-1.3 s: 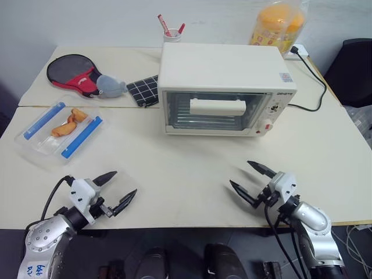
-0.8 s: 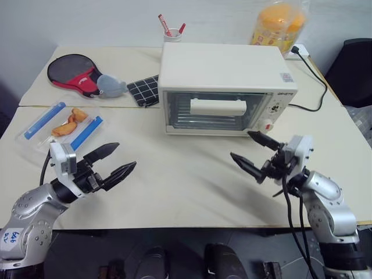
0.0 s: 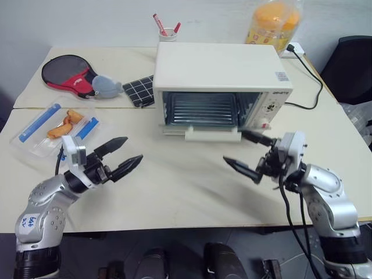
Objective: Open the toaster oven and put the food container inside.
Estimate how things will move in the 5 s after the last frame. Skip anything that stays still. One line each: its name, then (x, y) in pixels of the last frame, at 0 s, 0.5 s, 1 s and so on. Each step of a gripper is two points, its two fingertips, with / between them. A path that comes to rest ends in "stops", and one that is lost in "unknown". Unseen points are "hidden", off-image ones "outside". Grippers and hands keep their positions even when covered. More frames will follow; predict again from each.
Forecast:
white toaster oven: (219, 87) (226, 92) (233, 96) (237, 99) (239, 99) (238, 100) (236, 100) (238, 98) (233, 93) (227, 93) (227, 93)
glass oven door with white handle: (210, 130) (221, 138) (232, 146) (238, 144) (242, 153) (237, 164) (233, 173) (231, 170) (219, 163) (214, 162) (214, 162)
clear food container with blue clips: (57, 132) (62, 130) (68, 128) (72, 126) (72, 126) (72, 126) (72, 126) (72, 126) (72, 126) (65, 130) (65, 130)
left gripper: (128, 138)/(143, 155) (148, 138)/(158, 150) (169, 138)/(174, 145) (188, 141)/(189, 144) (196, 147)/(196, 149) (198, 157)/(198, 159) (197, 163)/(198, 165) (191, 143)/(192, 144) (184, 126)/(185, 128) (130, 145)/(135, 152) (55, 165)/(58, 169)
right gripper: (239, 131)/(223, 156) (253, 139)/(234, 164) (268, 148)/(246, 172) (278, 148)/(253, 172) (290, 168)/(266, 190) (303, 177)/(277, 198) (311, 180)/(284, 200) (297, 169)/(271, 191) (278, 158)/(256, 183) (259, 155)/(242, 183) (235, 150)/(223, 180)

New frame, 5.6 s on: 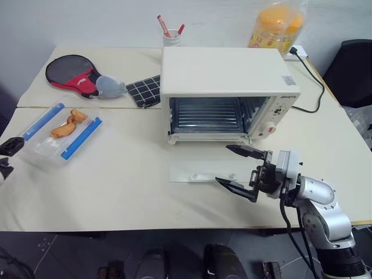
clear food container with blue clips: (60, 131) (60, 131) (59, 131) (123, 151) (183, 161) (212, 155) (209, 156) (213, 155) (219, 134) (219, 116) (219, 116)
left gripper: (23, 138)/(24, 141) (48, 147)/(49, 150) (40, 149)/(42, 152) (97, 151)/(98, 153) (151, 147)/(153, 149) (179, 139)/(180, 142) (177, 134)/(178, 137) (162, 176)/(163, 179) (189, 160)/(189, 163) (198, 133)/(199, 136) (180, 146)/(181, 149)
right gripper: (226, 146)/(215, 177) (221, 145)/(210, 178) (223, 146)/(210, 180) (250, 152)/(234, 183) (272, 155)/(251, 182) (278, 153)/(252, 179) (294, 156)/(265, 179) (238, 189)/(232, 195) (234, 162)/(233, 164) (239, 129)/(238, 132) (263, 145)/(262, 147)

